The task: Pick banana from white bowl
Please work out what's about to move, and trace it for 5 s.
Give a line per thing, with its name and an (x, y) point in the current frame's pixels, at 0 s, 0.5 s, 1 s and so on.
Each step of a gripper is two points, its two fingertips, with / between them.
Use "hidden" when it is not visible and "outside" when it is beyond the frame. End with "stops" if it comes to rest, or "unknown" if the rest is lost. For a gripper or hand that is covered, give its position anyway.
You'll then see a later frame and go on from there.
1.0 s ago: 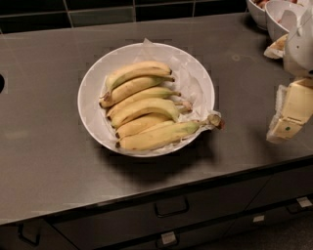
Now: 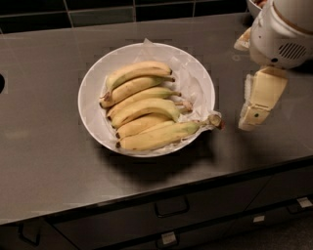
robot gripper: (245, 128)/(237, 46) (226, 121)/(215, 46) (209, 120)/(194, 50) (202, 117)/(187, 48) (194, 115)/(179, 45) (182, 116)/(169, 56) (171, 117)/(159, 66) (161, 118)/(151, 75) (156, 119)/(148, 83) (155, 120)/(147, 87) (155, 121)/(146, 90)

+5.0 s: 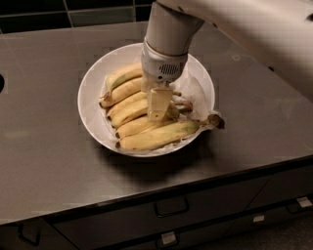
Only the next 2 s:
robot gripper: (155, 121)/(146, 90) (155, 118)/(149, 94) (155, 118)/(150, 96) (154, 114)/(150, 96) (155, 111)/(150, 92)

